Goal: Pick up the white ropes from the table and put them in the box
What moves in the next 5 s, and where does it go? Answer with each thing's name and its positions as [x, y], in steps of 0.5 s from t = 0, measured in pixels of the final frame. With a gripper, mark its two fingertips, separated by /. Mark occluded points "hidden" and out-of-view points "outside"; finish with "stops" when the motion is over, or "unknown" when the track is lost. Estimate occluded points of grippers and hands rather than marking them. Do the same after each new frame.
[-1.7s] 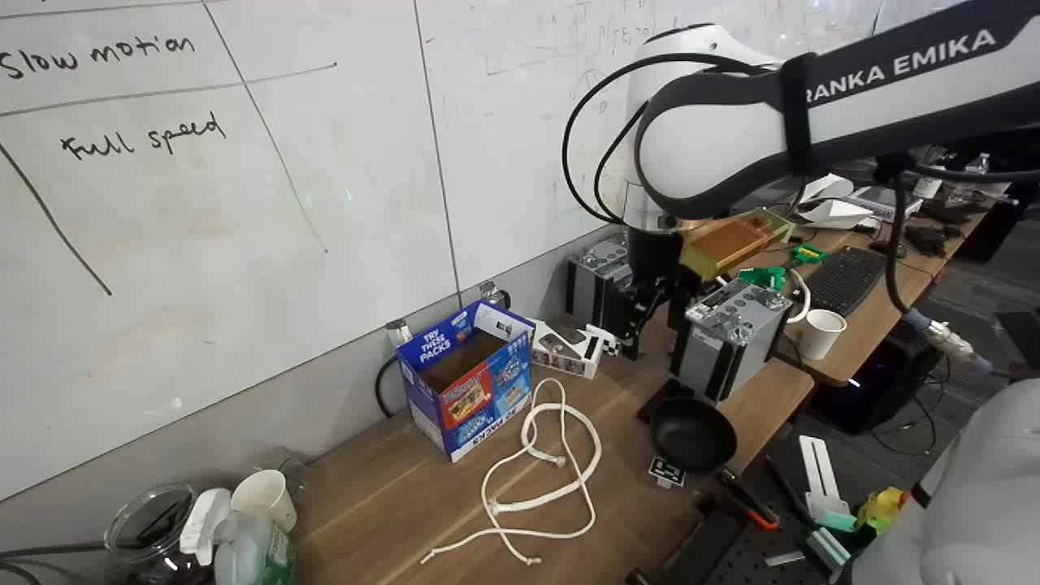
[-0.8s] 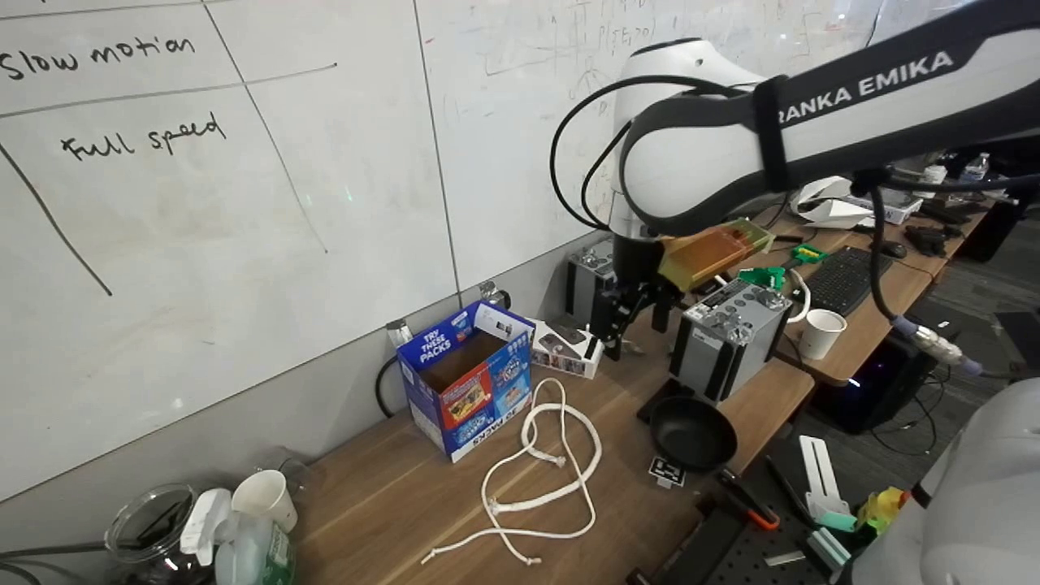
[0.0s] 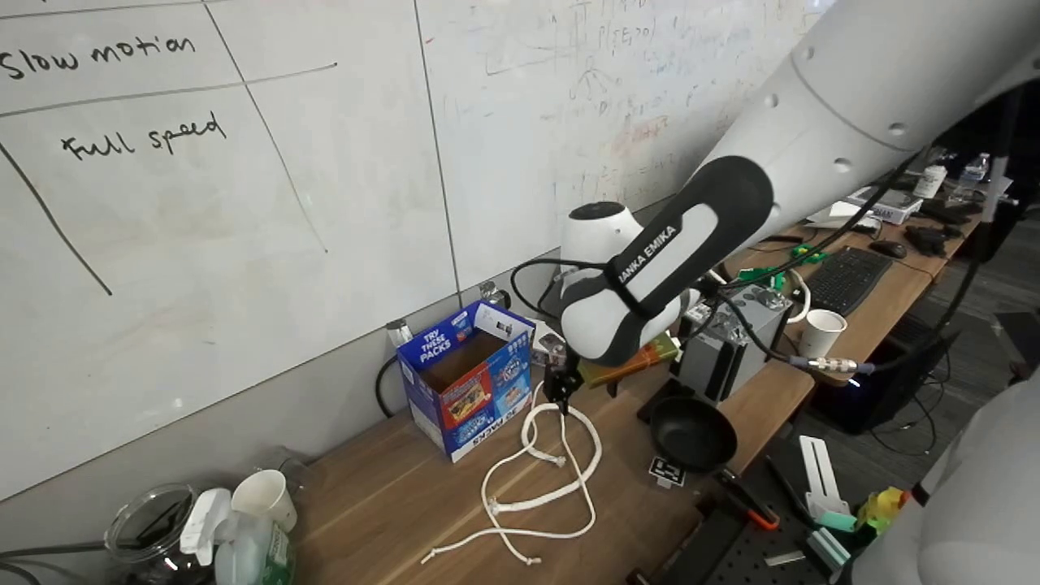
thick white rope: [552, 458] [552, 458] [552, 458] [552, 458] [552, 458] [552, 458] [553, 458] [554, 458] [549, 447] [543, 416] [535, 349]
gripper: [609, 393]/[566, 411] [607, 419]/[566, 432] [604, 439]/[565, 450] [617, 446]/[579, 453] [616, 444]/[578, 451] [615, 442]/[577, 449] [608, 448]/[585, 452] [602, 448]/[597, 448] [595, 436]/[590, 437] [584, 378]/[580, 379] [577, 306]/[571, 307]

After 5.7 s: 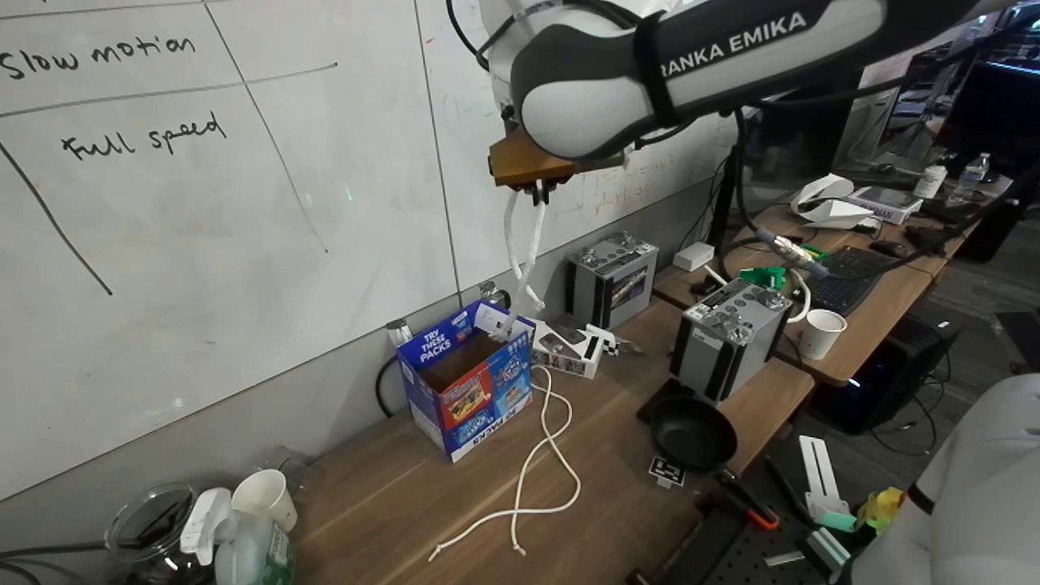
thick white rope: [523, 250] [493, 247] [471, 267] [458, 289] [457, 298] [470, 339] [472, 356] stops
gripper: [544, 196]/[537, 197] [510, 186]/[504, 187] [485, 207]/[479, 207] [471, 230]/[465, 231] [469, 242]/[464, 242] [476, 242]/[460, 244] [491, 238]/[448, 243] [517, 247]/[468, 259] [551, 286]/[502, 303] [569, 350]/[523, 367] [567, 396]/[523, 409]

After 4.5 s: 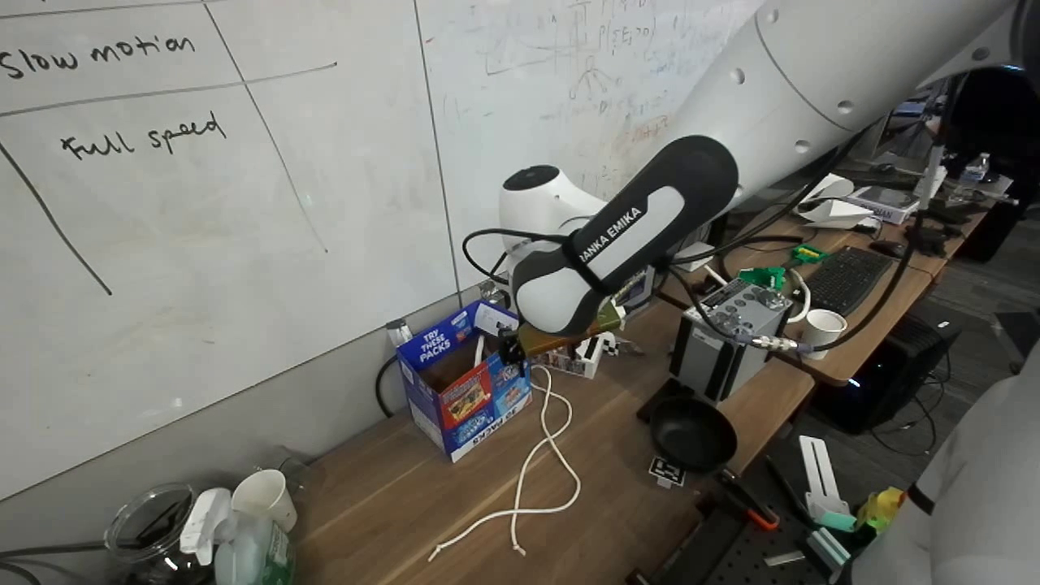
gripper: [569, 354]/[524, 370] [566, 398]/[522, 411] [561, 418]/[519, 428] [565, 427]/[526, 436] [566, 437]/[527, 444] stops

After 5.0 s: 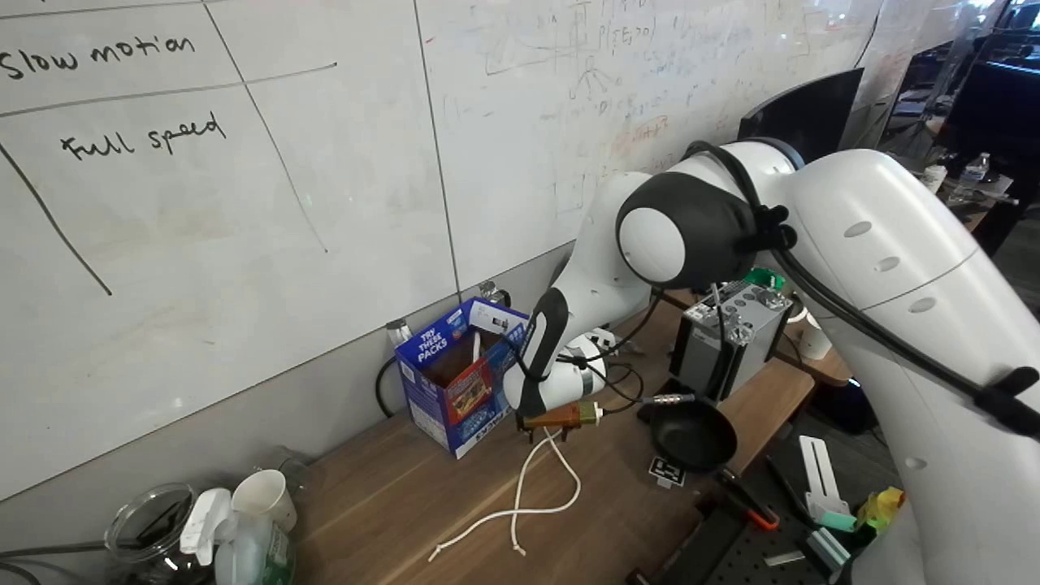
thin white rope: [523, 473] [523, 471] [524, 467] [529, 454] [538, 396] [527, 333] [496, 284] [465, 234] [450, 233] [448, 271] [446, 296]
gripper: [563, 438]/[533, 440] [553, 436]/[545, 437] [551, 433]/[550, 433] [557, 390]/[555, 390] [552, 321]/[550, 322] [524, 235]/[522, 235] [494, 137]/[491, 138] [455, 103]/[452, 103] [432, 142]/[429, 142] [439, 191]/[436, 191] [440, 222]/[437, 222]

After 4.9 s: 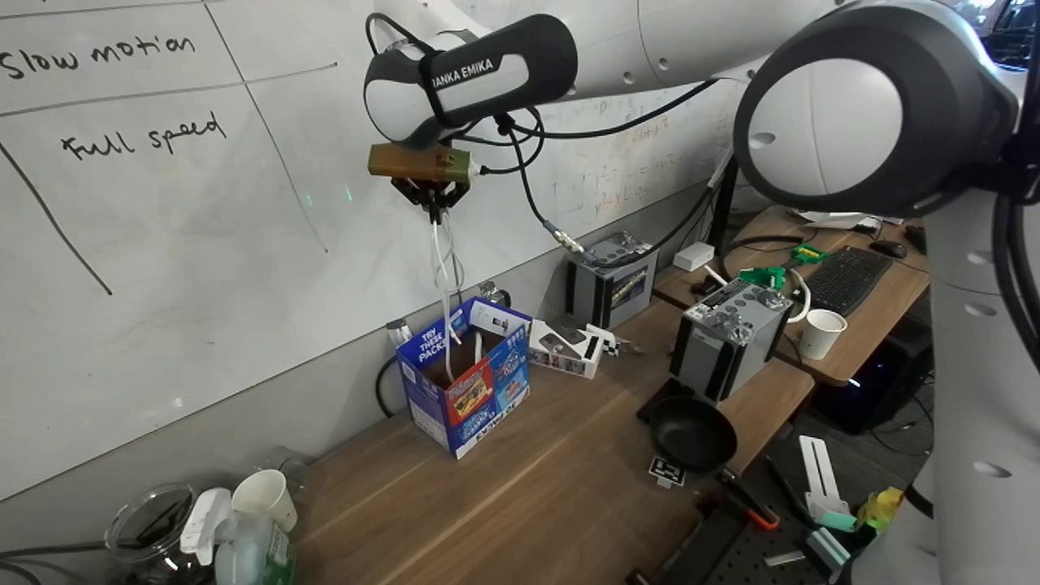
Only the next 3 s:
thin white rope: [445, 294] [451, 309] [458, 326] [464, 342] [470, 356] stops
gripper: [440, 219]/[438, 219] [445, 244]/[443, 244] [453, 269]/[450, 269] [469, 281]/[448, 284] [496, 280]/[451, 290] [539, 286]/[498, 305] [583, 294]/[546, 319]

